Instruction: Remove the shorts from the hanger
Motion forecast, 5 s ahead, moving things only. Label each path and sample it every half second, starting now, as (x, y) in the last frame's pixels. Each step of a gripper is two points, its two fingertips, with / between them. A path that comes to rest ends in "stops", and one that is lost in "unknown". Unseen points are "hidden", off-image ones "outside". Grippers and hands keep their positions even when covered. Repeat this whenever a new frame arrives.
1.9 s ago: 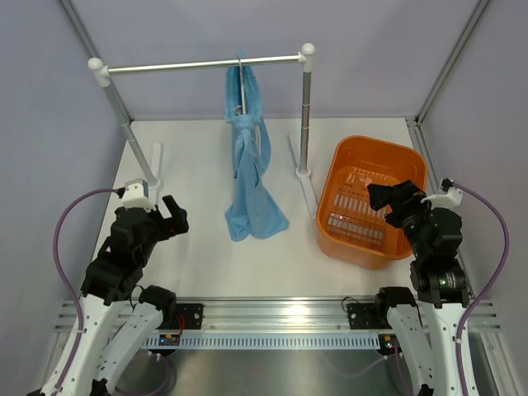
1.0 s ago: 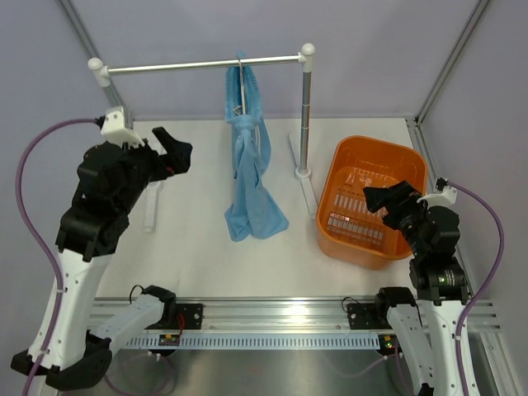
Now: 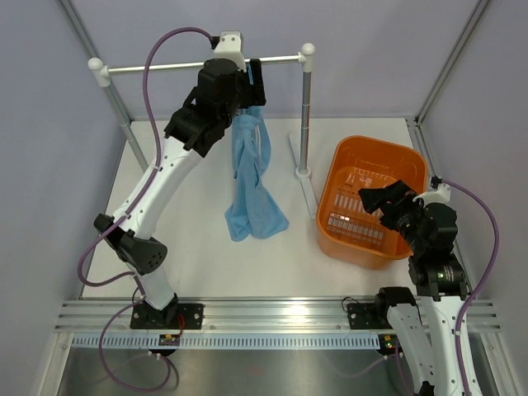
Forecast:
light blue shorts: (251, 164) (251, 164) (251, 159) (251, 155) (239, 166) (236, 201) (234, 231) (235, 238) (236, 237) (233, 240) (229, 249)
cream clothes hanger: (243, 94) (243, 94) (245, 91) (247, 92) (232, 110) (238, 161) (242, 199) (246, 208) (249, 210) (245, 209) (239, 212)
robot's left gripper: (234, 84)/(260, 83) (233, 89)/(251, 88) (244, 93)/(244, 93) (246, 91)/(246, 91) (231, 98)/(232, 98) (241, 148)/(241, 149) (240, 196)/(240, 196) (253, 206)/(254, 206) (255, 211)/(255, 212) (241, 214)/(242, 215) (233, 214)/(233, 215)
robot's right gripper: (361, 190)/(380, 203) (361, 191)/(380, 203) (360, 191)/(379, 203) (358, 190)/(377, 203) (357, 189)/(377, 202) (344, 188)/(363, 196) (290, 190)/(310, 189) (270, 191)/(289, 190) (282, 185)/(284, 185) (296, 174)/(296, 174) (281, 181)/(281, 181)

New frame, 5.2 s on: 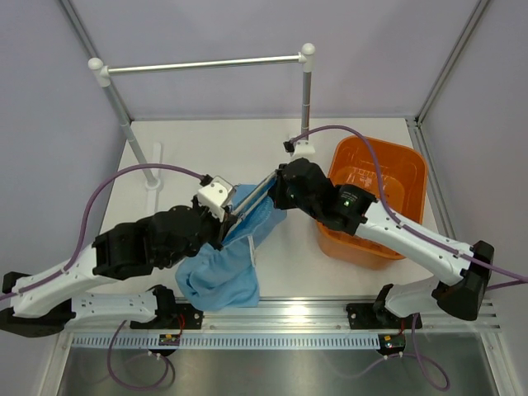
light blue shorts: (227, 253) (227, 251) (230, 248) (228, 249) (224, 245) (232, 254) (252, 253) (372, 184) (432, 165) (398, 165) (372, 177)
cream clothes hanger: (236, 214) (236, 204) (235, 177) (219, 137) (205, 126) (206, 121) (201, 115) (195, 143) (196, 156) (197, 159) (198, 166)
robot's left gripper: (236, 216)/(236, 217) (227, 207)/(228, 207) (233, 189)/(234, 189) (214, 140)/(214, 140) (211, 128)/(212, 128) (199, 122)/(199, 122) (200, 120)/(201, 120) (189, 148)/(190, 149) (196, 158)/(196, 158) (197, 159)/(197, 159) (197, 163)/(197, 163)
robot's right gripper: (271, 192)/(271, 192) (284, 188)/(284, 188) (261, 210)/(261, 210) (239, 235)/(239, 235) (249, 227)/(249, 227) (254, 226)/(254, 226) (267, 202)/(267, 202) (462, 68)/(462, 68) (511, 81)/(511, 81) (462, 74)/(462, 74) (409, 106)/(409, 106)

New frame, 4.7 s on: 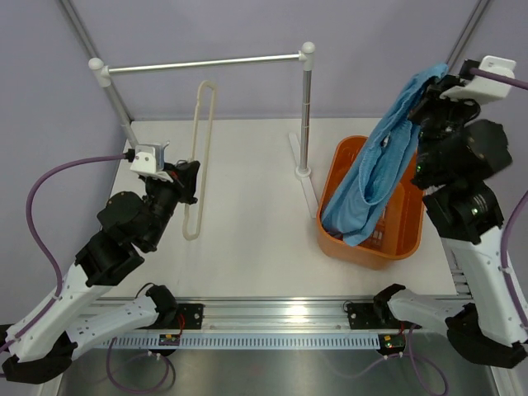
light blue shorts: (380, 163) (364, 190) (358, 205) stops
cream clothes hanger: (198, 162) (199, 169) (204, 172) (221, 141) (223, 111) (220, 98) (217, 96) (211, 99) (214, 104) stops
robot's left gripper: (197, 162)/(198, 162) (197, 166)/(198, 166) (202, 170)/(203, 170) (226, 138)/(226, 138) (226, 99)/(227, 99) (219, 87)/(219, 86) (217, 89)/(217, 89) (211, 99)/(218, 98) (191, 101)/(208, 99) (169, 142)/(187, 139) (168, 189)/(189, 188)
robot's right gripper: (436, 75)/(436, 75) (390, 141)/(395, 143) (376, 147)/(399, 159) (359, 157)/(380, 166) (352, 157)/(373, 164) (351, 157)/(372, 165) (349, 158)/(370, 165) (348, 159)/(368, 166) (349, 159)/(370, 166) (348, 163)/(373, 170) (346, 172)/(373, 177)

